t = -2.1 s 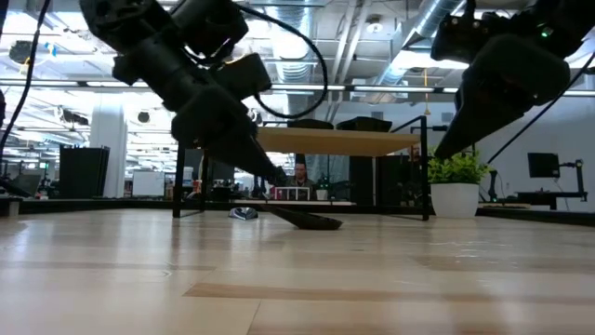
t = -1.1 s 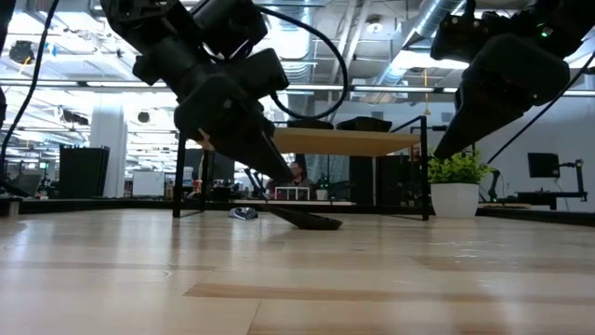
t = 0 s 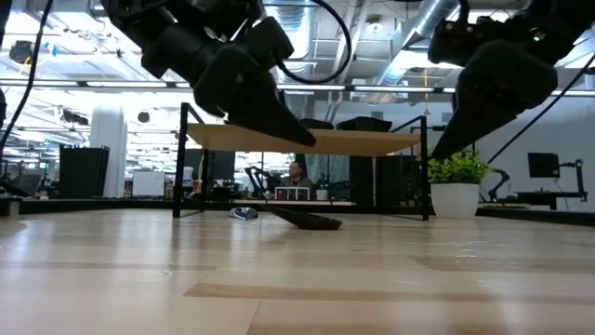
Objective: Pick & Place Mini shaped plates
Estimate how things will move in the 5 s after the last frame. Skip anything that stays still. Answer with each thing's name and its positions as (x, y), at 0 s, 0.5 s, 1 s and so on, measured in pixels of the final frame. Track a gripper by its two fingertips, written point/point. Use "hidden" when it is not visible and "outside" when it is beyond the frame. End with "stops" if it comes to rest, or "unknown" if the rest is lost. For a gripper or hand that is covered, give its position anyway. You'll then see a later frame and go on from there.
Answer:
robot's left gripper: (312, 141)/(309, 140) (307, 186)/(302, 189) (300, 214)/(294, 220) (300, 214)/(294, 220) (300, 214)/(295, 220) (301, 214)/(295, 220) (301, 214)/(295, 220) (300, 221)/(293, 227) (299, 222)/(295, 226) (300, 222)/(298, 223) (298, 220)/(297, 221)

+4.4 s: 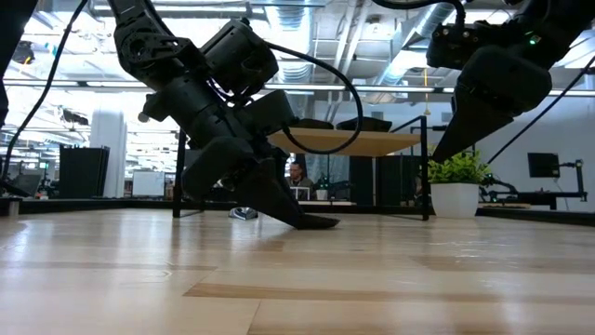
robot's left gripper: (300, 222)/(298, 224) (298, 223)/(297, 224) (301, 142)/(300, 143) (298, 143)/(297, 143) (306, 189)/(302, 191) (308, 203)/(304, 206) (307, 210)/(303, 214) (304, 225)/(300, 229) (304, 224)/(300, 229) (305, 224)/(302, 227) (305, 222)/(305, 222)

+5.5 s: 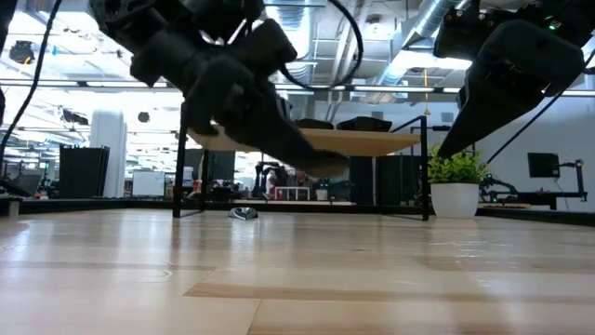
dark mini shaped plate: (311, 158) (294, 89) (268, 53) (250, 70) (253, 106) (251, 110) (250, 114) (249, 124) stops
robot's left gripper: (316, 160)/(316, 160) (308, 72)/(308, 72) (278, 48)/(278, 48) (259, 66)/(259, 66) (261, 108)/(261, 108) (260, 112)/(260, 112) (259, 113)/(259, 113) (259, 112)/(259, 113) (269, 101)/(270, 101) (267, 73)/(269, 71) (270, 34)/(273, 30)
robot's right gripper: (438, 154)/(436, 155) (437, 154)/(435, 155) (396, 144)/(397, 144) (374, 146)/(379, 145) (373, 148)/(378, 148) (374, 149)/(379, 149) (375, 149)/(379, 149) (375, 150)/(379, 149) (374, 149)/(379, 149) (352, 111)/(357, 112) (345, 44)/(352, 42)

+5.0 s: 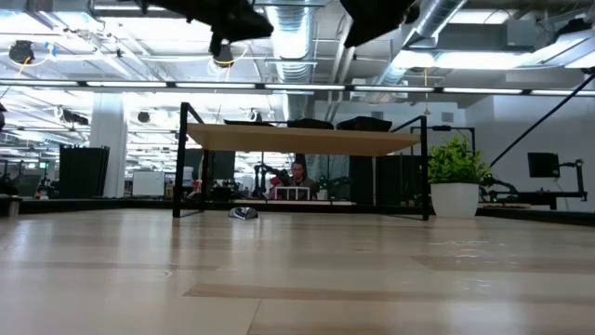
robot's left gripper: (270, 34)/(273, 30) (284, 70)/(287, 71) (302, 77)/(304, 79) (302, 93)/(304, 94) (294, 108)/(295, 110) (297, 104)/(298, 106) (276, 88)/(278, 91) (274, 102)/(275, 105) (278, 107)/(279, 109) (277, 108)/(278, 111) (290, 95)/(292, 97)
robot's right gripper: (345, 44)/(352, 42) (362, 55)/(369, 51) (379, 74)/(385, 68) (384, 78)/(390, 72) stops

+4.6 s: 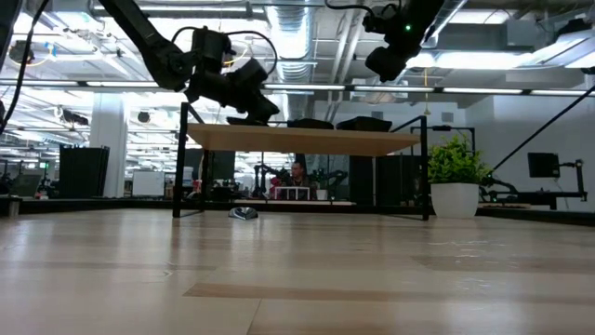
robot's left gripper: (277, 107)/(279, 110) (293, 92)/(295, 93) (286, 69)/(288, 69) (290, 101)/(291, 102) (283, 110)/(285, 111) (282, 117)/(283, 118) (277, 74)/(279, 75) (245, 75)/(245, 74) (226, 16)/(225, 10) (206, 33)/(204, 25) (142, 61)/(137, 53)
robot's right gripper: (381, 79)/(386, 73) (381, 79)/(387, 74) (380, 78)/(386, 73) (379, 78)/(385, 73) (379, 78)/(385, 73) (379, 78)/(385, 73) (378, 77)/(384, 72) (357, 54)/(364, 50) (342, 35)/(348, 35) (334, 41)/(340, 49) (304, 146)/(317, 152)

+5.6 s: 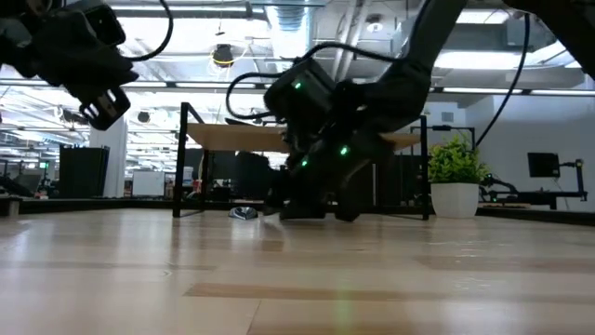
computer mouse: (244, 213) hidden hidden hidden (236, 213) (236, 213) (236, 213) (228, 214) stops
robot's left gripper: (135, 79)/(131, 72) (124, 94)/(120, 87) (124, 94)/(120, 87) (124, 94)/(120, 86) (116, 91)/(111, 82) stops
robot's right gripper: (267, 217)/(280, 220) (250, 222)/(264, 223) (214, 225)/(227, 223) (208, 203)/(222, 201) (209, 176)/(222, 176) (220, 188)/(232, 188) (226, 199)/(239, 200) (215, 212)/(228, 211) (209, 209)/(224, 207) (219, 191)/(233, 192) (216, 205)/(229, 206)

